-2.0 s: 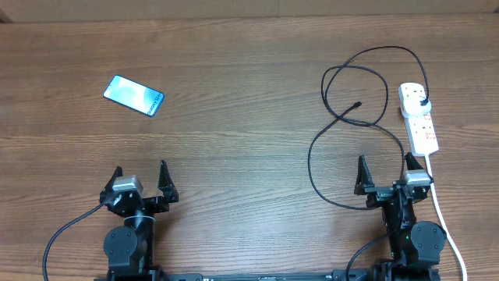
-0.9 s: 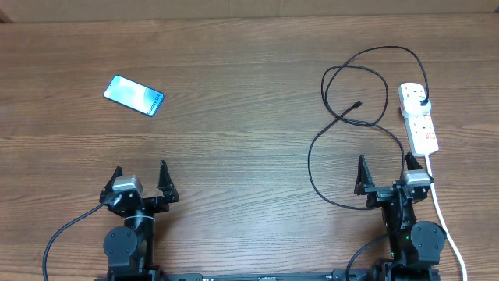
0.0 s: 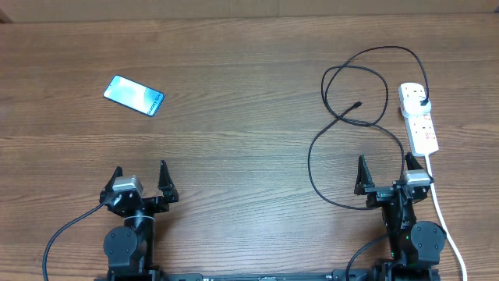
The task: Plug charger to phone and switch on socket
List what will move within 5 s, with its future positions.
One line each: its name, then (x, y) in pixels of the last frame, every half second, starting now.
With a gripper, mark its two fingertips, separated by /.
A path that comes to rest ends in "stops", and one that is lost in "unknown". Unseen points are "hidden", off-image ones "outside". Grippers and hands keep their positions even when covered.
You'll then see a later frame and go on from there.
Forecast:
robot's left gripper: (122, 169)/(163, 163) (122, 169)/(163, 163) (122, 169)/(163, 163) (122, 169)/(163, 163) (120, 169)/(161, 162) (124, 169)/(164, 163) (87, 179)/(133, 163) (61, 135)/(110, 112) (107, 111)/(151, 98) (103, 90)/(137, 61) (98, 83)/(130, 54)

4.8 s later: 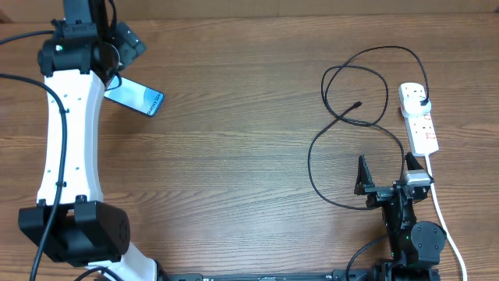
smartphone with blue screen: (133, 95) (133, 95) (133, 95) (133, 95) (133, 95) (133, 95) (133, 95) (134, 96) (137, 100) (142, 100) (150, 98)
robot's left gripper: (98, 76)/(129, 47) (107, 91)/(135, 59) (122, 106)/(141, 74) (121, 121)/(137, 91) (122, 112)/(136, 82) (127, 112)/(140, 84) (129, 111)/(141, 85) (135, 114)/(148, 90) (135, 113)/(149, 93) (138, 117)/(155, 99) (149, 114)/(166, 96)

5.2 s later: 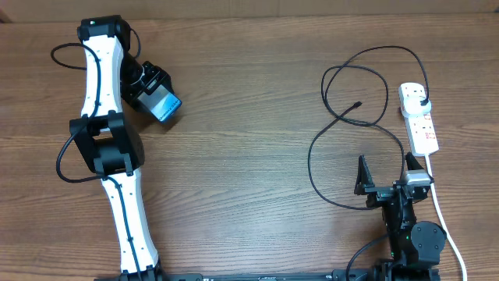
smartphone with blue screen: (155, 98) (187, 93) (220, 91) (239, 92) (252, 91) (265, 93) (265, 93) (265, 94) (265, 95) stops
robot's left gripper: (156, 112)/(174, 93) (185, 103)/(200, 82) (215, 102)/(230, 81) (234, 102)/(249, 80) (246, 100)/(259, 78) (259, 103)/(273, 81) (259, 103)/(273, 81) (260, 105)/(274, 81) stops
robot's right gripper: (363, 157)/(407, 154) (363, 157)/(407, 154) (363, 157)/(407, 154) (357, 159)/(400, 153) (311, 212)/(333, 175) (309, 223)/(326, 183) (313, 210)/(331, 177) (330, 187)/(329, 181) (336, 171)/(343, 177) (343, 125)/(367, 140) (271, 109)/(307, 118)

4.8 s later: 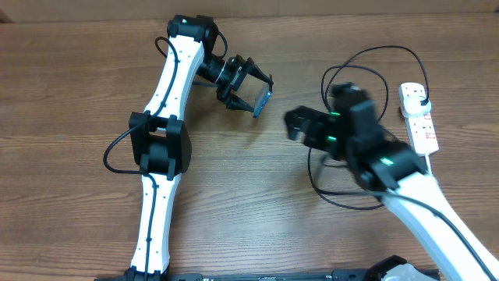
smartphone with blue screen: (263, 96) (260, 98) (259, 98) hidden hidden (256, 98) hidden (254, 101) stops
robot's left gripper: (257, 106)/(272, 83) (255, 108)/(270, 85) (254, 109)/(270, 86) (252, 110)/(268, 87) (251, 109)/(268, 87) (250, 109)/(267, 88) (252, 111)/(270, 91) (249, 113)/(268, 95) (248, 114)/(267, 95) (248, 114)/(268, 96) (246, 110)/(263, 95)
robot's right gripper: (288, 117)/(322, 127) (266, 99)/(297, 109) (256, 101)/(281, 110) (252, 101)/(272, 109) (251, 99)/(266, 105) (252, 101)/(265, 107) (253, 102)/(265, 107) (257, 109)/(266, 113) (258, 110)/(263, 113) (258, 111)/(260, 112) (259, 114)/(259, 114)

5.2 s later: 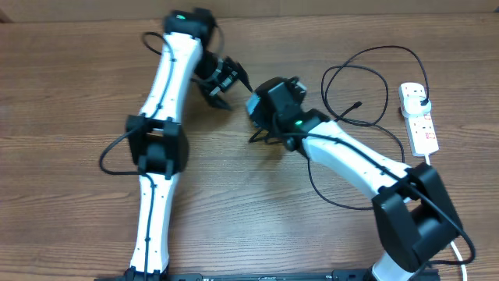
smartphone with blue screen: (260, 102) (285, 96) (302, 96) (306, 105) (337, 109) (324, 111) (275, 120) (257, 129) (251, 135) (249, 134) (247, 131)
robot's left gripper: (227, 105)/(248, 84) (166, 62)/(194, 31) (159, 114)/(213, 95) (181, 130)/(214, 101) (115, 151)/(147, 123) (145, 159)/(174, 128) (202, 150)/(213, 114) (226, 142)/(239, 108) (232, 142)/(245, 110) (235, 137)/(243, 116) (236, 133)/(241, 120)
robot's right gripper: (268, 111)/(268, 111) (305, 101)/(305, 101) (304, 101)/(304, 101) (300, 107)/(300, 107) (353, 121)/(353, 122) (330, 124)/(330, 124) (285, 124)/(285, 124) (270, 136)/(270, 136) (261, 142)/(261, 142) (260, 138)/(260, 138) (255, 139)/(255, 139)

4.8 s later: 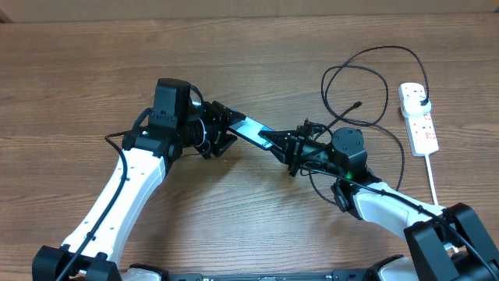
smartphone with blue screen: (248, 130) (246, 131) (243, 131) (239, 133) (236, 139) (232, 136) (230, 131) (224, 128) stops
robot's left gripper: (235, 136)/(243, 117) (236, 132)/(241, 120) (236, 130)/(238, 123) (234, 126)/(234, 125) (225, 140)/(225, 139) (217, 128)/(217, 128) (226, 132)/(226, 132) (211, 123)/(211, 123) stops
robot's right gripper: (260, 136)/(260, 136) (253, 139)/(253, 139) (252, 138)/(252, 140) (250, 135)/(248, 151) (264, 146)/(273, 169) (279, 143)/(296, 167) (272, 146)/(293, 161) (299, 115)/(326, 129) (347, 90)/(369, 104) (345, 101)/(358, 110) (344, 107)/(353, 114)

